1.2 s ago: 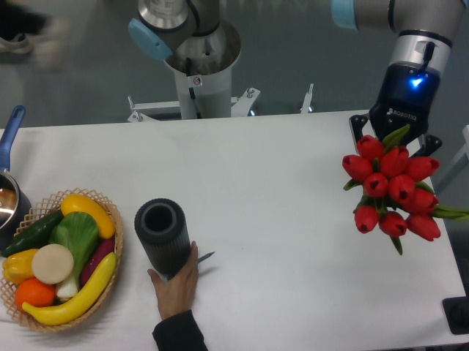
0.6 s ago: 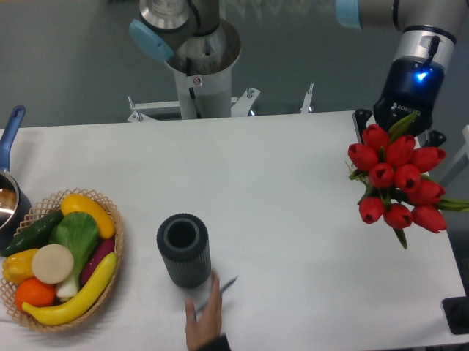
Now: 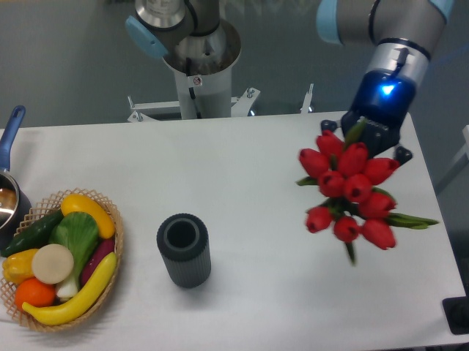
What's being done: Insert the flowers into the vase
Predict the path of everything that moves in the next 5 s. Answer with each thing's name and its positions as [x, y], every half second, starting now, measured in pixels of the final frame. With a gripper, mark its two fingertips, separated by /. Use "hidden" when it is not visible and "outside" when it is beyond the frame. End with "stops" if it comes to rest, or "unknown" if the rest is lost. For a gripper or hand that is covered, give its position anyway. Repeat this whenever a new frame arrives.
red tulip bouquet: [350, 190] [259, 176] [167, 162] [150, 173] [164, 191] [181, 210] [184, 221] [184, 228] stops
gripper: [344, 202]/[334, 198] [231, 190]/[223, 183] [173, 191]/[167, 183] [155, 201]/[150, 193] [166, 208]/[161, 201] [182, 223]/[177, 216] [183, 231]/[177, 222] [193, 244]/[175, 219] [210, 249]/[181, 212] [246, 228]/[212, 199] [334, 190]/[291, 173]

